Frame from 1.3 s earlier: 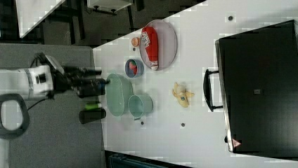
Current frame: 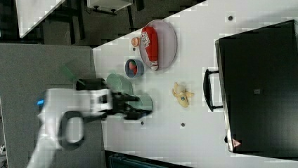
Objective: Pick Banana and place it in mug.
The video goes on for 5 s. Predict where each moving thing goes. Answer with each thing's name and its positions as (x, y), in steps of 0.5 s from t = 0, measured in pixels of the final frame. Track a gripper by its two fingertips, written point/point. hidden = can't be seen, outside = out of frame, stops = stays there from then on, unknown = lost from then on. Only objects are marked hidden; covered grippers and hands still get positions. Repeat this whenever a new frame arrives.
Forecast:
yellow plush peeled banana: (182, 95) (182, 95) (182, 95) (182, 95) (181, 96) (181, 97) (163, 99) (138, 101) (114, 103) (117, 109) (126, 112)
robot gripper: (152, 112)/(140, 99) (166, 108)/(154, 98) (181, 104)/(168, 97) (184, 102)/(173, 97) (184, 100)/(176, 96) (184, 98)/(179, 95) (167, 99)/(162, 97) (144, 102)/(139, 99) (120, 105)/(115, 102) (123, 110)/(118, 107) (130, 114)/(125, 110)

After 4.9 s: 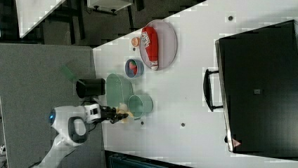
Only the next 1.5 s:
yellow plush peeled banana: (123, 114) (133, 108) (137, 105) (137, 105)
robot gripper: (129, 115)/(124, 112) (133, 112)/(125, 104) (121, 110)/(111, 97) (96, 108)/(86, 92)

